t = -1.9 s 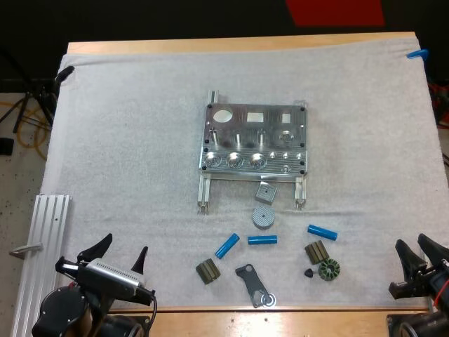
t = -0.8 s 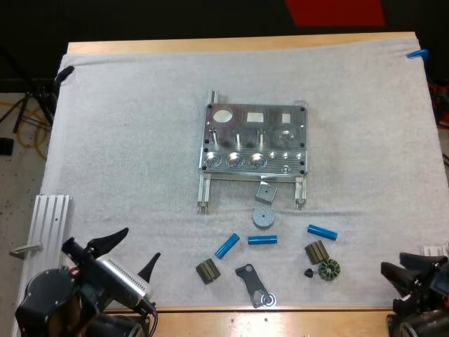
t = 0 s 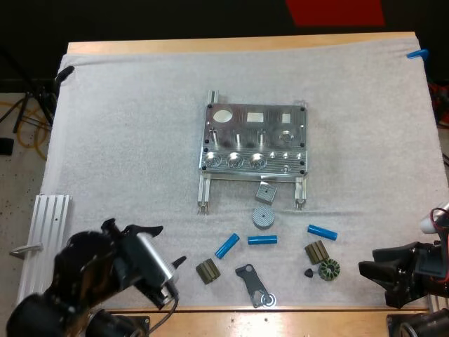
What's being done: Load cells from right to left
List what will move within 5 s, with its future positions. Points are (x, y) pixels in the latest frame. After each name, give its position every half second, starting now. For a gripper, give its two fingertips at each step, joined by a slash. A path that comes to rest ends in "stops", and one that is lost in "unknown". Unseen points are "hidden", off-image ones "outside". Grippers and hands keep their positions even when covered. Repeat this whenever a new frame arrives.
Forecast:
blue battery cell: (227, 246) (227, 246) (227, 246) (227, 246) (227, 246) (227, 246) (227, 246) (234, 249) (244, 253) stops
robot's left gripper: (161, 231)/(185, 256) (189, 220)/(211, 243) (213, 230)/(235, 249) (215, 229)/(238, 244) (221, 239)/(243, 255) (220, 241)/(240, 254) (227, 245)/(234, 251) (236, 240)/(242, 248) (244, 249)/(249, 259) stops
robot's right gripper: (359, 267)/(371, 249) (358, 265)/(370, 247) (358, 265)/(370, 247) (358, 265)/(370, 247) (358, 262)/(370, 243) (357, 259)/(370, 241) (359, 257)/(373, 238) (359, 256)/(372, 238) (333, 245)/(342, 231) (292, 252)/(302, 236) (259, 248)/(270, 234)

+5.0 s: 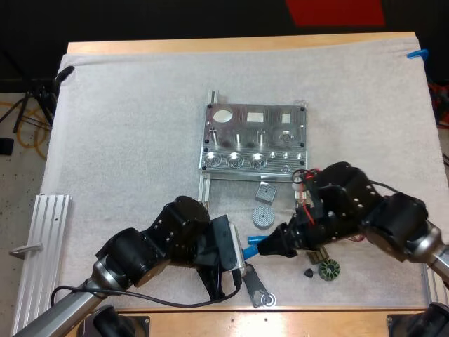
blue battery cell: (248, 253) (248, 253) (248, 253) (248, 253) (253, 253) (277, 256) (297, 239) (303, 211) (306, 186) (307, 171) hidden
robot's left gripper: (245, 252)/(249, 262) (245, 252)/(249, 262) (245, 252)/(249, 262) (245, 252)/(249, 262) (239, 242)/(251, 274) (214, 226)/(233, 258) (184, 221)/(215, 241) (179, 218)/(213, 232) (184, 212)/(218, 226) stops
robot's right gripper: (259, 248)/(270, 234) (245, 251)/(257, 238) (245, 247)/(251, 240) (246, 246)/(251, 240) (247, 244)/(251, 237) (273, 251)/(278, 243) (295, 237)/(301, 228) (302, 208)/(308, 199) (306, 195)/(312, 185) (307, 159)/(313, 149) (296, 157)/(300, 147)

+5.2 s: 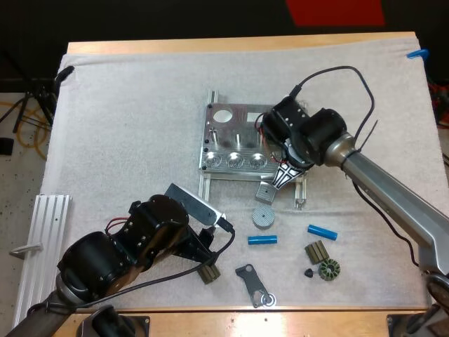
robot's right gripper: (295, 159)/(298, 149) (301, 144)/(306, 135) (296, 146)/(301, 137) (299, 152)/(304, 143) (297, 151)/(302, 143) (297, 148)/(301, 139) (294, 147)/(300, 136) (294, 129)/(305, 111) (296, 137)/(306, 119) (299, 137)/(309, 119) (304, 135)/(316, 117)

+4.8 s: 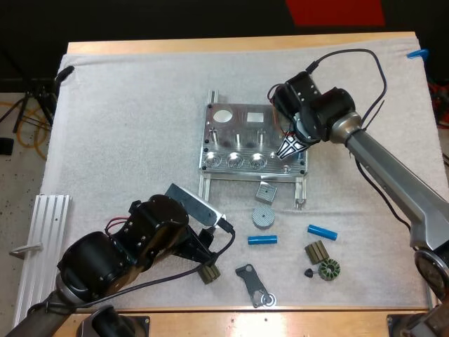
robot's left gripper: (184, 212)/(218, 226) (185, 207)/(216, 230) (187, 205)/(214, 233) (207, 211)/(228, 244) (212, 205)/(230, 241) (232, 212)/(245, 247) (245, 217)/(254, 249) (250, 218)/(260, 248) (256, 225)/(264, 254) (264, 228)/(271, 258) (259, 243)/(261, 252)
robot's right gripper: (299, 137)/(309, 119) (311, 144)/(324, 125) (329, 177)/(344, 158) (346, 209)/(361, 188) (352, 241)/(365, 219) (352, 241)/(365, 219) (352, 241)/(365, 219) (352, 241)/(365, 219) (352, 241)/(365, 219) (352, 241)/(365, 219) (351, 236)/(364, 214)

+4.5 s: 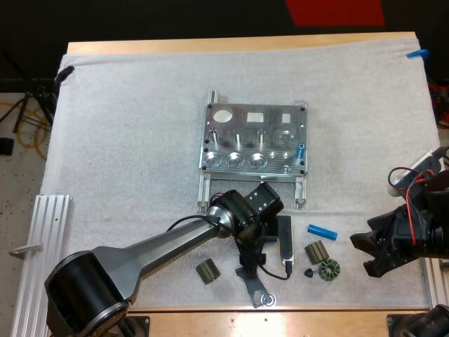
blue battery cell: hidden hidden (264, 239) hidden (271, 228) (277, 222) (279, 222) (280, 222) stops
robot's left gripper: (264, 228)/(271, 258) (259, 243)/(261, 252) (255, 242)/(258, 251) (257, 230)/(260, 240) (265, 224)/(268, 235) (272, 217)/(275, 229) (273, 219)/(275, 231) (276, 215)/(279, 227) (276, 215)/(279, 227) (276, 215)/(280, 228) (266, 200)/(279, 236)
robot's right gripper: (352, 241)/(365, 219) (351, 236)/(364, 214) (352, 234)/(365, 212) (342, 233)/(356, 212) (312, 223)/(325, 206) (299, 221)/(311, 209) (285, 217)/(297, 207) (282, 217)/(292, 208) (283, 214)/(288, 210) stops

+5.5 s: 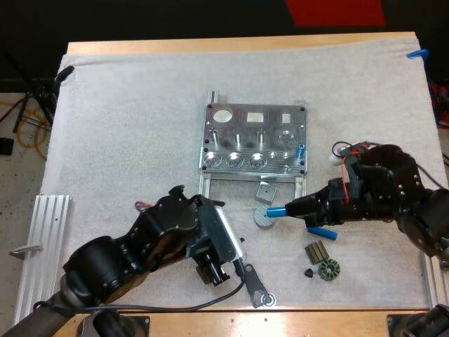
blue battery cell: (282, 211) (302, 199) hidden hidden hidden hidden hidden hidden hidden hidden hidden
robot's left gripper: (224, 209)/(246, 239) (200, 205)/(231, 224) (195, 212)/(226, 229) stops
robot's right gripper: (288, 206)/(293, 199) (304, 194)/(310, 186) (304, 168)/(311, 159) (289, 137)/(296, 129) (284, 140)/(290, 131) (285, 139)/(289, 130) (280, 146)/(279, 137) (283, 145)/(282, 136) stops

